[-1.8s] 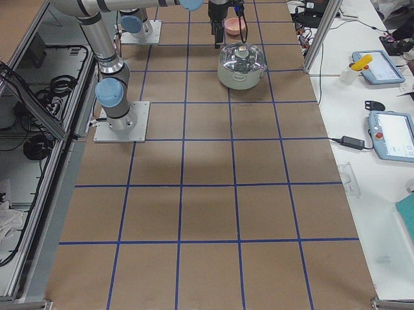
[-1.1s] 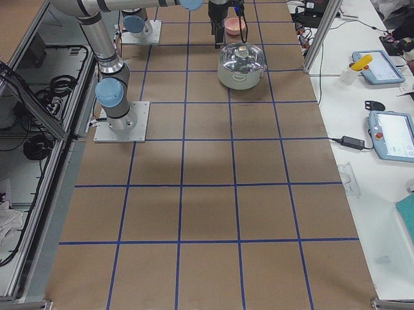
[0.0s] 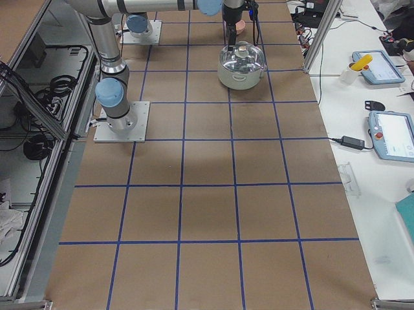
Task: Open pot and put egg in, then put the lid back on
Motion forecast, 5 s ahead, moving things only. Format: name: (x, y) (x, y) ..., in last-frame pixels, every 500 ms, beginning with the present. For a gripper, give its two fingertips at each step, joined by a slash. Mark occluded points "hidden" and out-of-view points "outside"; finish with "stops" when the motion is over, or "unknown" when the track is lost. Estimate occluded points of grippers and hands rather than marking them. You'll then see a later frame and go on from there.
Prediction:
glass pot lid: (242, 57) (242, 57) (242, 57) (242, 57) (242, 57) (239, 53) (236, 49) (227, 49) (212, 52) stops
left gripper: (231, 51)/(230, 45) (237, 52)/(236, 46) (243, 53)/(242, 47) (245, 54)/(245, 48) (244, 56)/(243, 51) (241, 51)/(240, 47) (238, 46)/(238, 42) (230, 45)/(229, 42) (218, 49)/(217, 45) stops

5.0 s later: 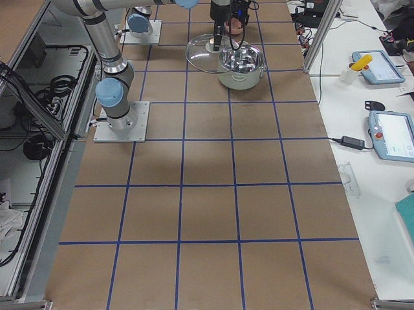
brown egg: (235, 28) (235, 28) (235, 28) (235, 28) (235, 28) (235, 28) (236, 25) (236, 22) (236, 17) (237, 20) (239, 37)
right gripper: (232, 25)/(241, 26) (232, 26)/(241, 27) (232, 27)/(240, 28) (233, 28)/(239, 28) (233, 28)/(238, 28) (234, 28)/(237, 28) (234, 25)/(238, 26) (234, 21)/(238, 22) (234, 16)/(239, 17) (235, 20)/(240, 21) (236, 36)/(242, 38)

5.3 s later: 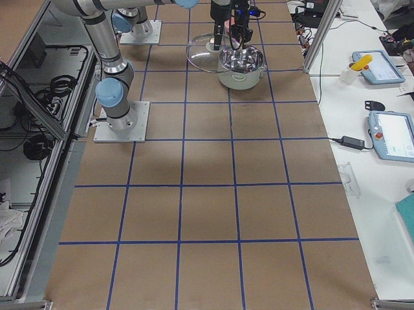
glass pot lid: (210, 54) (211, 54) (213, 54) (221, 54) (231, 54) (241, 54) (243, 55) stops
brown egg: (240, 46) (239, 63) (240, 65) (239, 65) (237, 64) (235, 63) hidden hidden hidden hidden hidden
left gripper: (217, 50)/(216, 46) (217, 51)/(217, 47) (219, 51)/(219, 47) (226, 51)/(226, 47) (235, 51)/(234, 47) (243, 51)/(243, 47) (245, 52)/(245, 48) (244, 54)/(244, 50) (243, 55)/(243, 50) (243, 54)/(242, 49) (242, 53)/(241, 48)
right gripper: (237, 46)/(244, 48) (233, 50)/(246, 53) (233, 41)/(246, 43) (233, 34)/(246, 36) (232, 27)/(245, 28) (232, 20)/(244, 21) outside outside outside outside outside

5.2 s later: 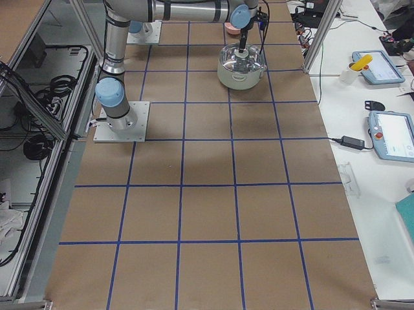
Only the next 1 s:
left gripper: (241, 53)/(241, 47) (225, 52)/(225, 46) (217, 52)/(217, 46)

